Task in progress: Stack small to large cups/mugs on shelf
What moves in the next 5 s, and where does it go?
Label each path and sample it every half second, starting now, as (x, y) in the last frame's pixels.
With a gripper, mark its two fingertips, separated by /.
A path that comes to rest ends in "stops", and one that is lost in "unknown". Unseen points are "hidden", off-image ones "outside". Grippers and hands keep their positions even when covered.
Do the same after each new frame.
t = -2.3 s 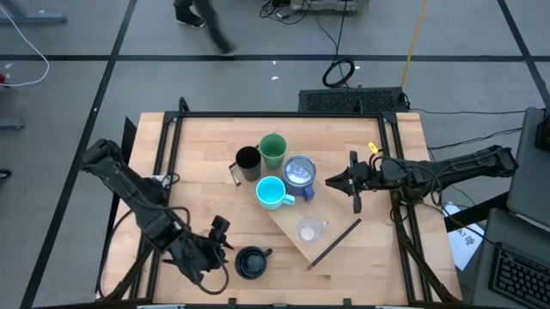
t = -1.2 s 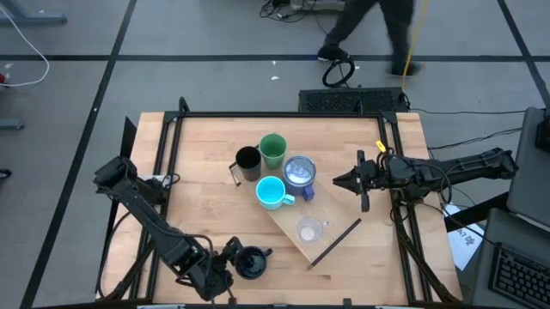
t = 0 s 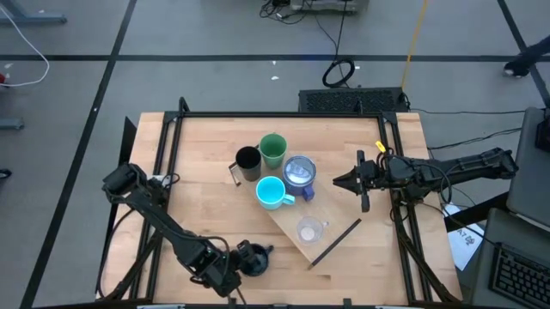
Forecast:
dark navy mug: (253, 260) (247, 263) (238, 266) (240, 267) (245, 270) (251, 266) (257, 259) (263, 252) (268, 250) (274, 248) (286, 238)
robot's left gripper: (242, 265)/(239, 266) (235, 266)/(234, 267) (222, 268)/(222, 268) (224, 267)/(223, 267) (227, 270)/(226, 270) (236, 263)/(235, 263) (240, 261)/(239, 261) (246, 255)/(245, 255) (244, 257)/(243, 258) (246, 258)/(241, 261) (246, 244)/(242, 255)
robot's right gripper: (333, 183)/(333, 181) (333, 183)/(333, 182) (336, 183)/(336, 181) (321, 209)/(319, 202) (304, 246)/(300, 230) (288, 259)/(285, 242) (285, 259)/(282, 243) (282, 252)/(281, 244) (282, 252)/(281, 248) (286, 250)/(285, 246) (309, 230)/(308, 227)

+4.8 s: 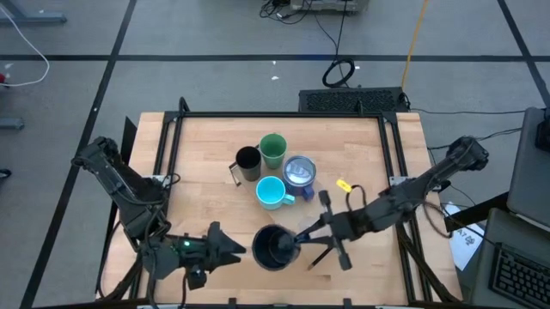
dark navy mug: (277, 247) (301, 224) (319, 208) (329, 196) (334, 192) (333, 192) (333, 196) (330, 198) (331, 200) stops
robot's left gripper: (246, 252)/(241, 260) (245, 235)/(241, 248) (243, 228)/(240, 243) stops
robot's right gripper: (298, 241)/(297, 238) (327, 217)/(326, 214) (343, 203)/(342, 200) (354, 197)/(353, 194) (355, 190)/(354, 187) (354, 192)/(353, 189) (352, 194)/(352, 192) (348, 198)/(348, 195) (349, 202)/(348, 198) (349, 207)/(348, 202) (350, 211)/(348, 205)

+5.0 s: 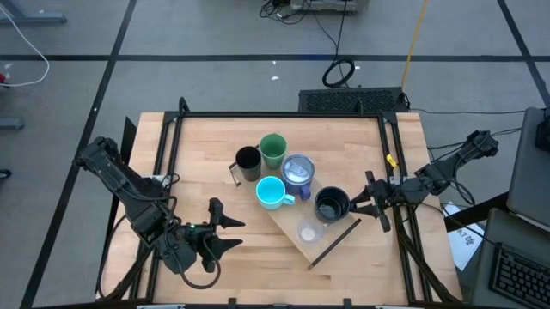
robot's left gripper: (245, 225)/(243, 240) (245, 225)/(243, 240) (246, 223)/(243, 238) (248, 199)/(248, 214) (242, 197)/(243, 202) (235, 196)/(235, 197) stops
robot's right gripper: (350, 211)/(348, 205) (355, 215)/(350, 199) (360, 202)/(356, 186) (363, 187)/(362, 176) (364, 181)/(364, 181) (360, 185)/(360, 185) (360, 187)/(360, 187) (357, 192)/(357, 192) (357, 196)/(357, 196) (353, 194)/(353, 194) (346, 187)/(346, 187)

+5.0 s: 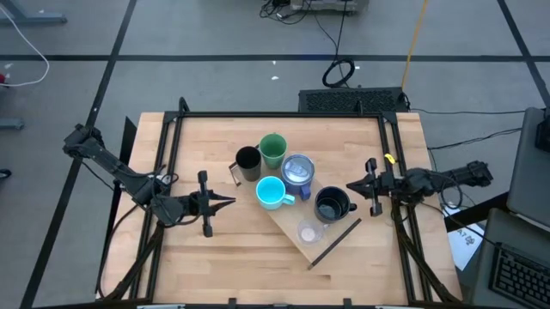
robot's left gripper: (236, 199)/(236, 201) (236, 199)/(236, 201) (236, 199)/(236, 201) (235, 199)/(235, 201) (234, 199)/(234, 201) (234, 199)/(234, 200) (236, 204)/(236, 206) (225, 207)/(224, 207) (221, 199)/(221, 199) stops

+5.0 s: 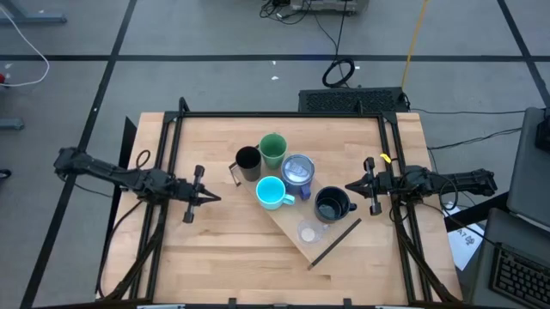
robot's left gripper: (221, 200)/(221, 200) (222, 195)/(222, 195) (218, 188)/(218, 188) (215, 187)/(215, 187) (216, 180)/(216, 181) (217, 185)/(217, 185) stops

